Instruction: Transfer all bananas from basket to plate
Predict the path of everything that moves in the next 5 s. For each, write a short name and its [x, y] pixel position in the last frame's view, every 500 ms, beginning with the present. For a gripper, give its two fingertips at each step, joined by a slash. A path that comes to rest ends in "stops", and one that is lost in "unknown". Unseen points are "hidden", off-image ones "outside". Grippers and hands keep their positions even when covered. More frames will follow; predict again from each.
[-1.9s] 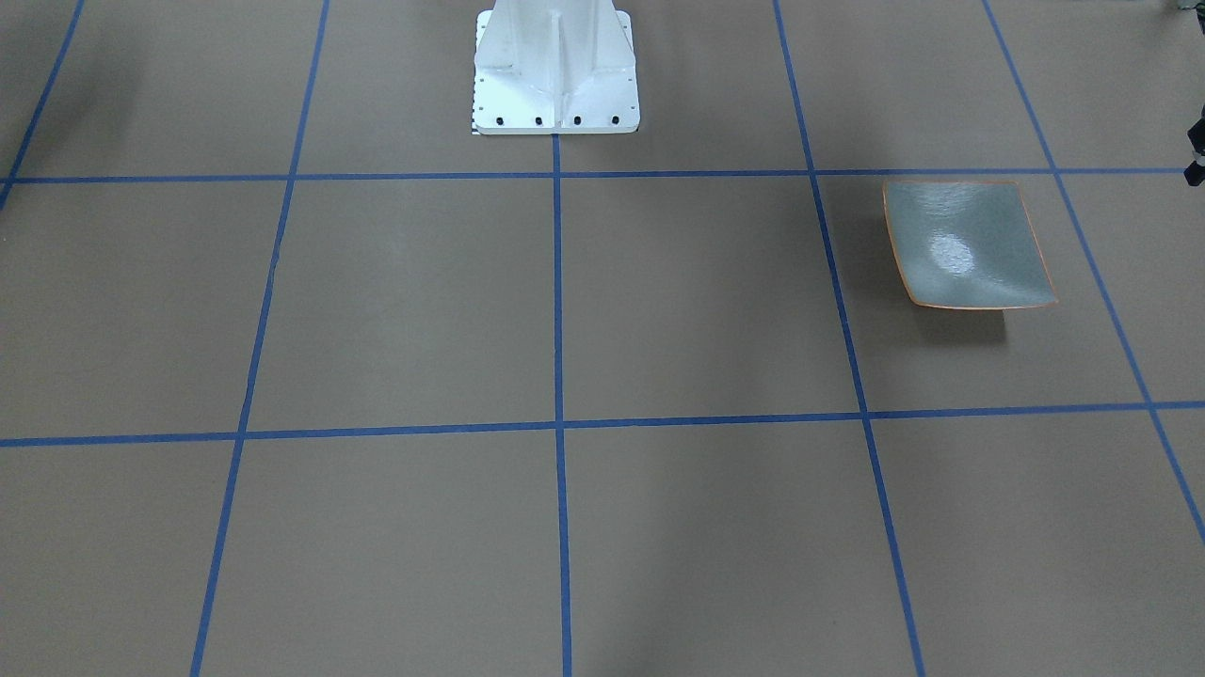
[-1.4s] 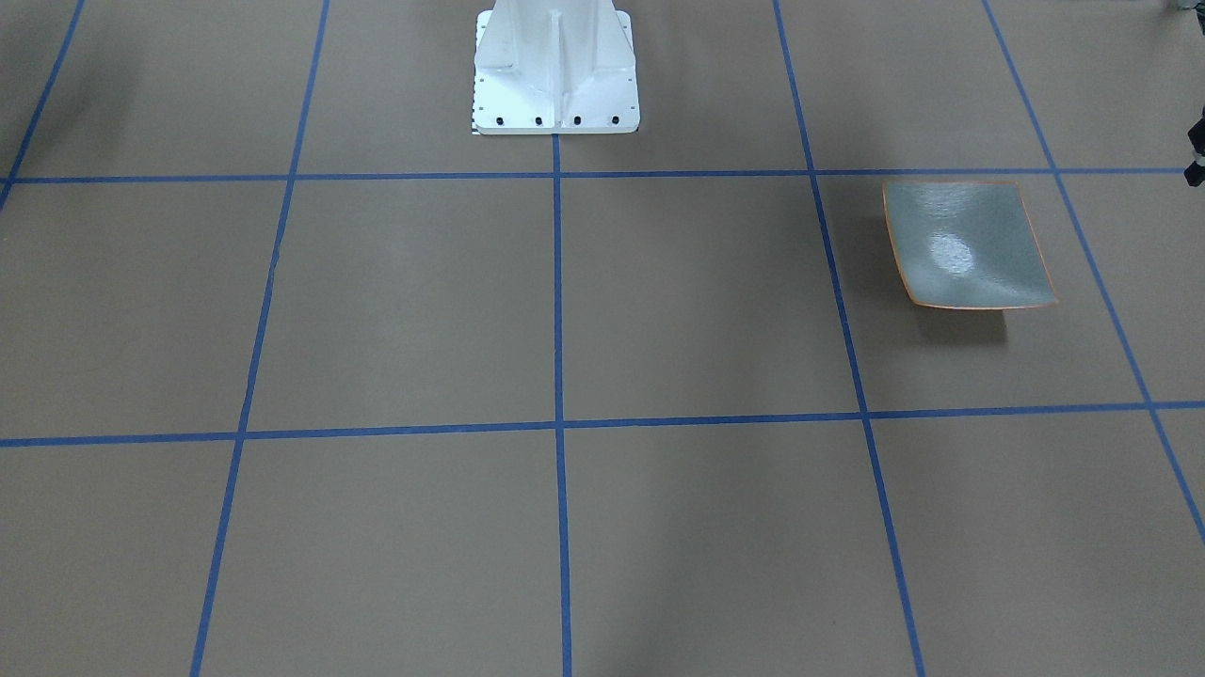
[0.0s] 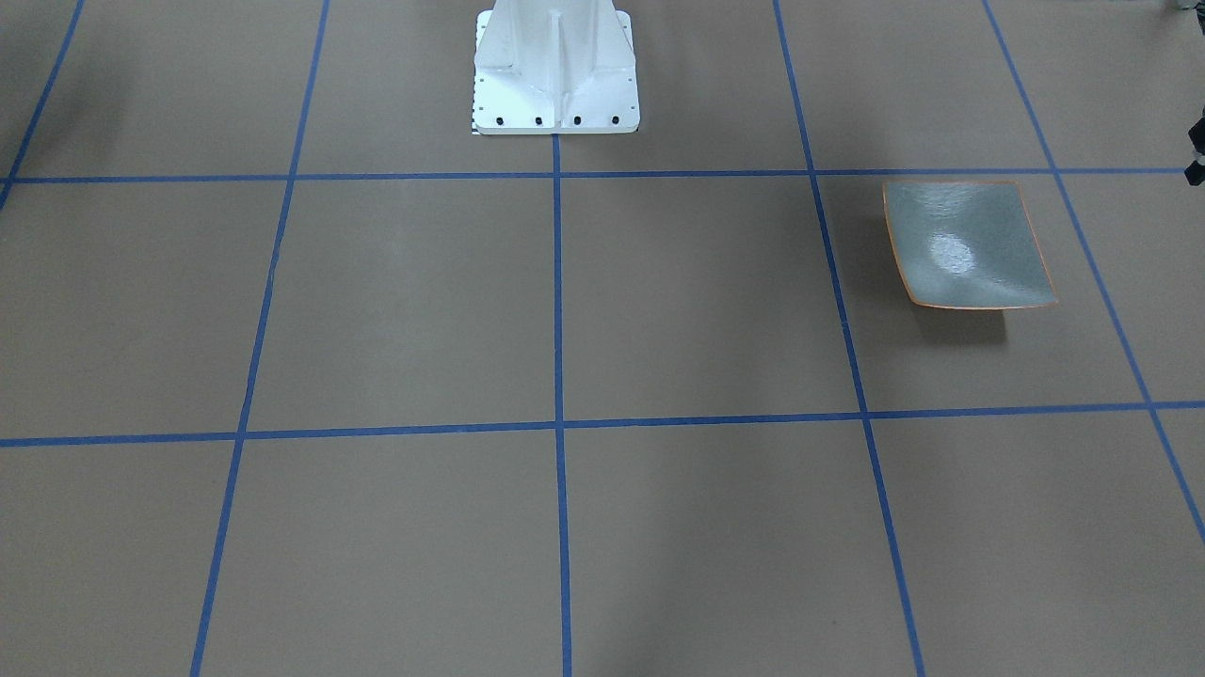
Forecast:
yellow banana with dark tip: hidden hidden hidden hidden hidden hidden hidden hidden [113, 352] [263, 323] [433, 294]
robot's left gripper: outside/[1191, 183] outside/[1191, 183] outside/[1191, 183] outside/[1191, 182] outside/[1190, 182] outside/[1189, 181] outside/[1188, 181] outside/[1155, 203] [1112, 238]/[1040, 237] [953, 235]/[889, 238] [824, 225]/[769, 243]
robot's right gripper: outside outside outside outside outside outside outside outside [31, 275]/[11, 283] [257, 247]/[235, 257] [413, 223]/[389, 238]

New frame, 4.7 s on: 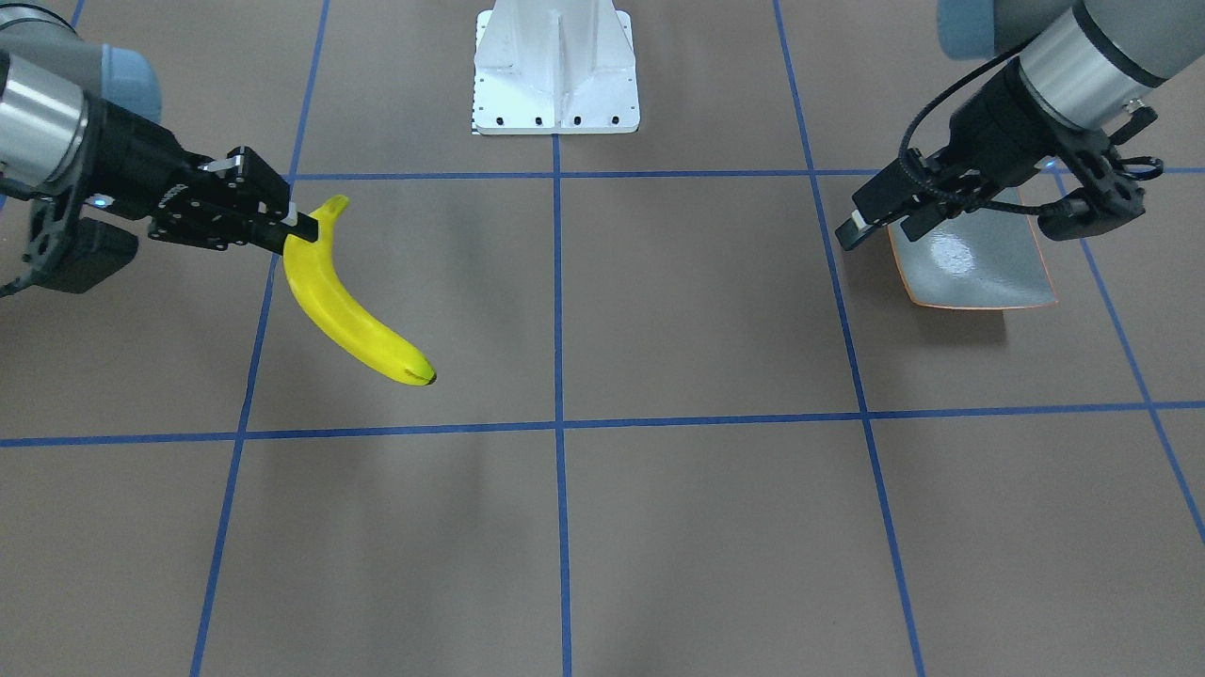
yellow banana with dark tip: [343, 308] [489, 285] [534, 264] [566, 243] [598, 223] [605, 214] [619, 212] [637, 211] [686, 212] [822, 217] [958, 223]
robot's left gripper: [902, 237]/[843, 243] [777, 214]/[723, 239] [698, 223]/[646, 260] [675, 244]/[625, 283] [663, 241]/[615, 278] [654, 243]/[613, 275] [640, 254]/[620, 270] [642, 254]/[623, 270] [719, 243]/[701, 255] [890, 250]/[873, 259] [996, 252]/[977, 261]
robot's right gripper: [319, 234]/[296, 246] [467, 214]/[443, 230] [554, 175]/[529, 192] [567, 156]/[543, 174] [584, 150]/[560, 169] [588, 140]/[564, 159] [592, 141]/[568, 160] [597, 118]/[546, 161] [530, 138]/[470, 186] [395, 207]/[336, 237] [252, 266]/[189, 282]

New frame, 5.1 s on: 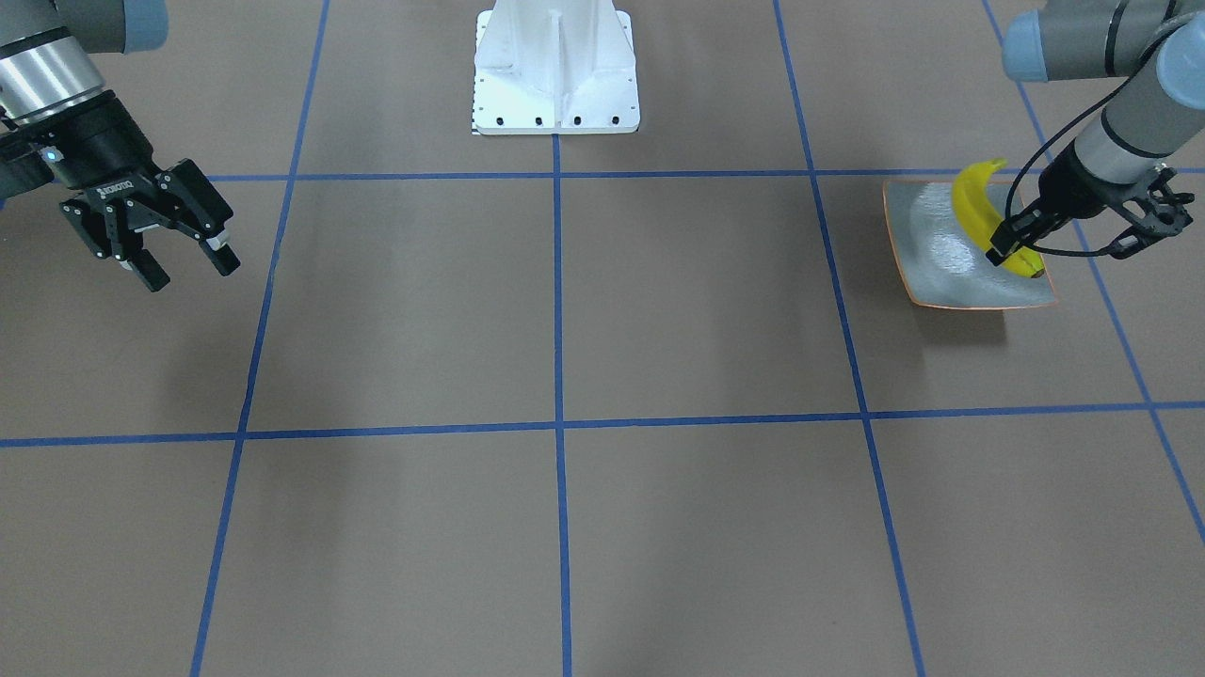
yellow banana with dark tip: [987, 224] [1002, 231] [990, 237] [974, 242] stops
robot's left gripper: [1007, 252]/[988, 261] [1026, 262]/[1006, 272] [1035, 262]/[1011, 276] [1041, 245]/[992, 270] [1024, 228]/[974, 255] [1018, 218]/[967, 246] [1015, 217]/[964, 245] [1015, 214]/[964, 242] [1014, 209]/[964, 238] [1009, 206]/[960, 235] [1004, 202]/[957, 233]
robot's right gripper: [233, 272]/[168, 287] [151, 277]/[83, 289] [100, 281]/[32, 292] outside outside outside outside outside outside outside outside

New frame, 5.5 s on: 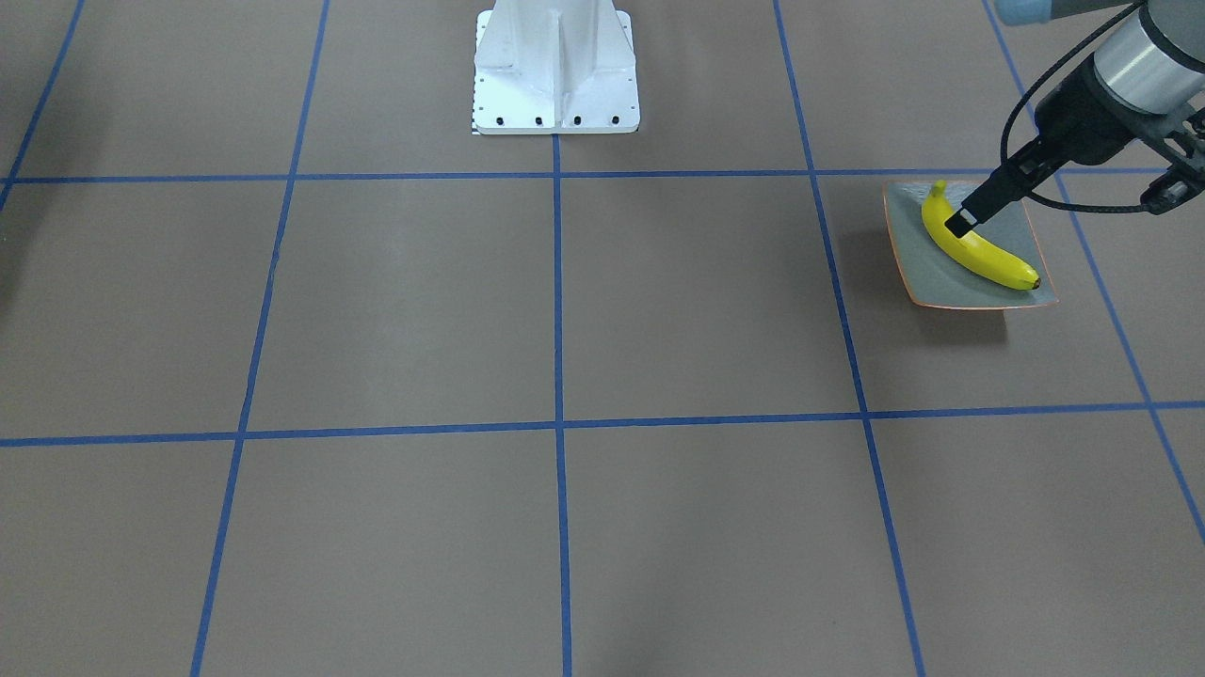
yellow banana: hidden hidden hidden [248, 305] [371, 265] [498, 224] [535, 215] [541, 209] [546, 203] [553, 200] [567, 199]
robot's left gripper: [996, 199]/[952, 231] [972, 214]/[928, 249] [863, 236]/[820, 276] [739, 237]/[695, 273] [651, 253]/[607, 280] [604, 250]/[555, 272] [596, 243]/[545, 262] [595, 245]/[545, 261] [581, 256]/[548, 265] [573, 258]/[549, 264] [593, 259]/[570, 266]
robot's right gripper: outside outside outside [239, 262]/[209, 269] [435, 195]/[405, 202] [518, 170]/[487, 178] [539, 172]/[509, 178] [553, 158]/[524, 163] [555, 155]/[527, 160] [562, 148]/[526, 156] [544, 136]/[484, 153]

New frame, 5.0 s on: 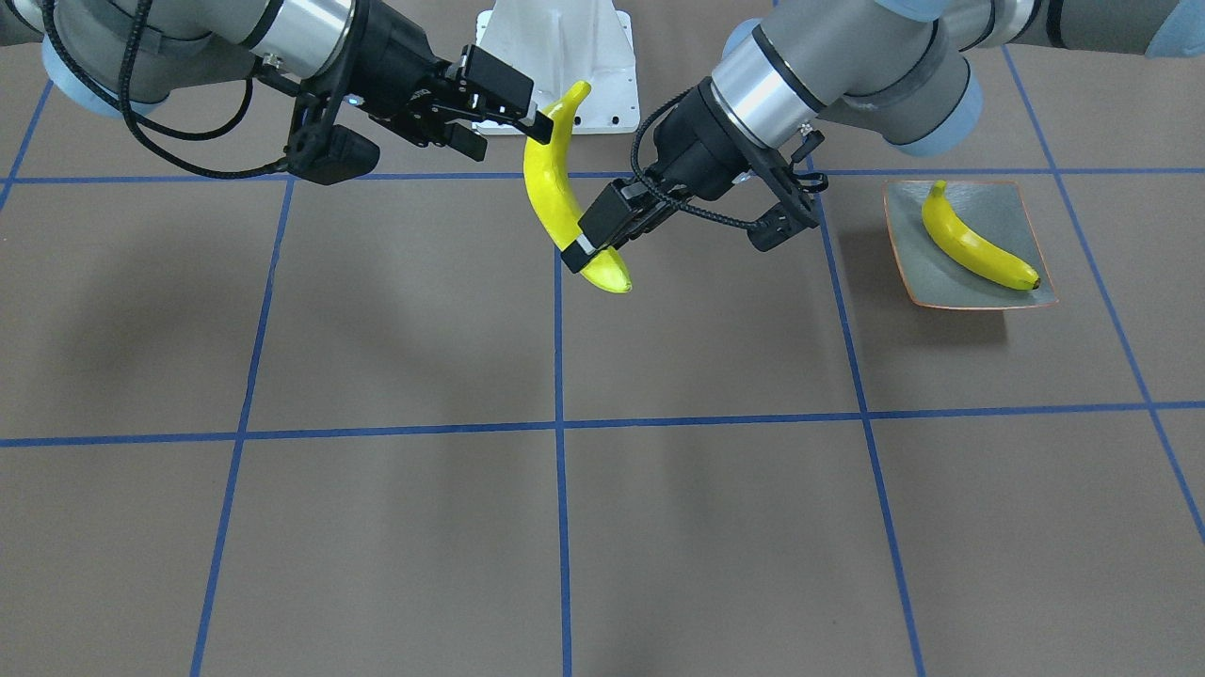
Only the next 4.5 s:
yellow banana: [559, 197] [687, 218] [815, 238] [942, 259] [951, 256] [954, 252] [958, 249] [965, 258] stops
robot's left gripper: [589, 258]/[566, 265] [750, 281]/[737, 293] [918, 303]/[909, 322] [986, 292]/[972, 313] [1000, 281]/[984, 301] [991, 279]/[977, 300] [990, 274]/[976, 294] [1003, 254]/[975, 285] [990, 240]/[953, 279] [1000, 237]/[969, 274]
robot's right gripper: [550, 136]/[489, 153] [456, 146]/[408, 166] [363, 202]/[319, 219] [340, 219]/[296, 234] [334, 223]/[291, 238] [329, 224]/[286, 237] [329, 219]/[286, 233] [325, 209]/[282, 225] [248, 228]/[210, 240] [3, 249]/outside

